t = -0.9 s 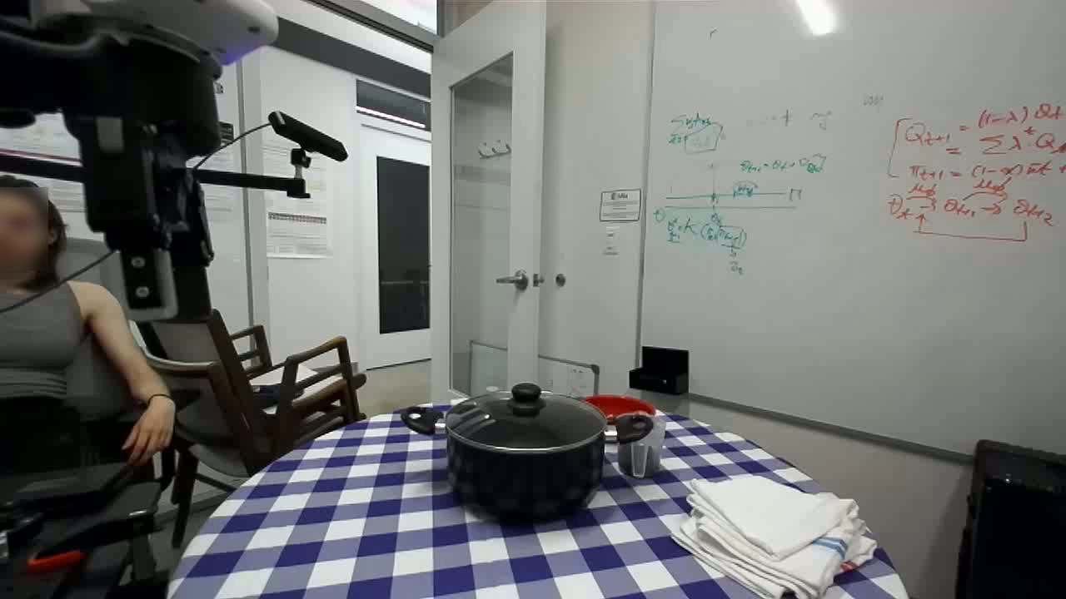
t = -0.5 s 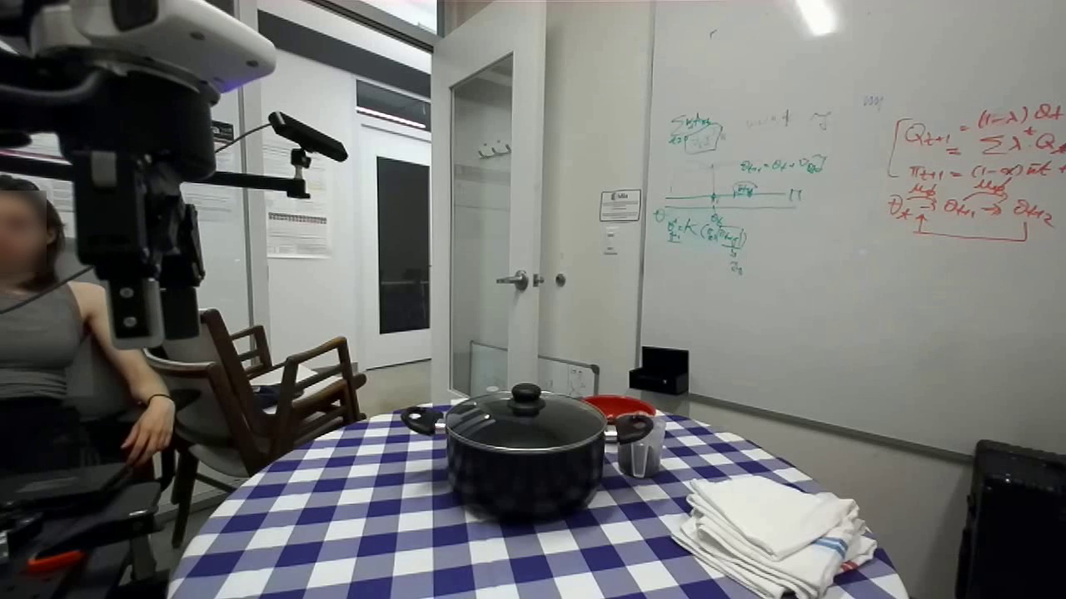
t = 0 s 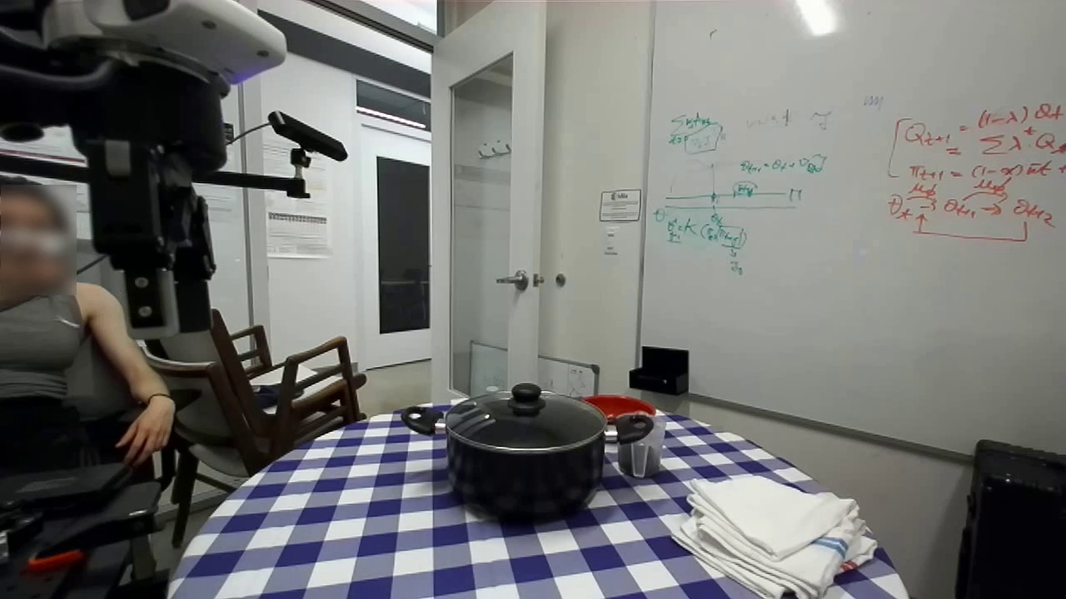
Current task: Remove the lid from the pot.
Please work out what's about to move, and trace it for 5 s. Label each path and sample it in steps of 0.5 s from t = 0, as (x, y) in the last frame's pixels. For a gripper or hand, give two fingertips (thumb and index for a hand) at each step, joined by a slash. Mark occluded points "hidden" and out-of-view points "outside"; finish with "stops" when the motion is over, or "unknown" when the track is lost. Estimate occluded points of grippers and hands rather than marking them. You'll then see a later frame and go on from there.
hand on the left: outside (178, 266)/(183, 285) (212, 278)/(215, 294) (230, 295)/(231, 309) (236, 314)/(237, 328) (238, 326)/(238, 339) (238, 336)/(238, 348) (238, 345)/(238, 357) (237, 348)/(237, 359) (236, 351)/(236, 361) (231, 338)/(232, 348)
gripper: (157, 337)/(196, 334) (380, 329)/(360, 328) (499, 316)/(457, 320) (546, 311)/(502, 316) (535, 315)/(495, 310) (528, 348)/(489, 338) (522, 374)/(483, 361) (531, 387)/(490, 375) (542, 394)/(501, 382) (549, 405)/(510, 393) (540, 405)/(518, 398)

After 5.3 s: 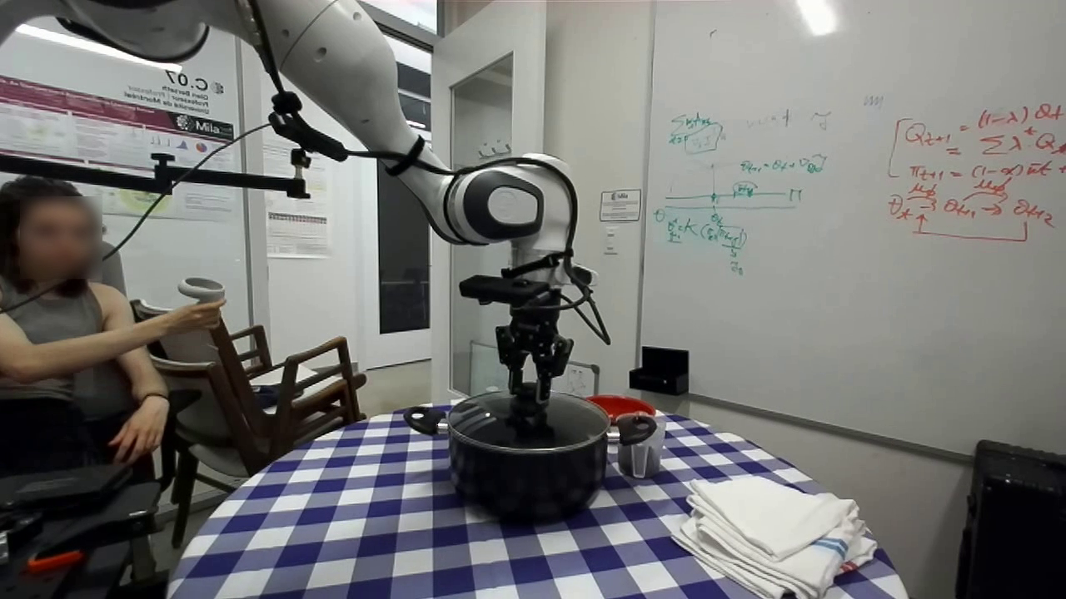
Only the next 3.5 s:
glass lid with black knob: (528, 421) (529, 357) (516, 326) (472, 419) (428, 512) (415, 569) (426, 594) (438, 597)
hand on the left: (222, 301)/(223, 311) (176, 237)/(179, 251) (72, 241)/(88, 251) (73, 283)/(88, 295) (74, 324)/(88, 339) (73, 352)/(87, 365) (69, 366)/(85, 376) (67, 368)/(83, 378)
gripper: (540, 403)/(517, 396) (542, 333)/(516, 331) (529, 299)/(500, 299) (459, 396)/(434, 386) (425, 493)/(409, 473) (418, 551)/(407, 524) (426, 587)/(416, 556) outside/(425, 569)

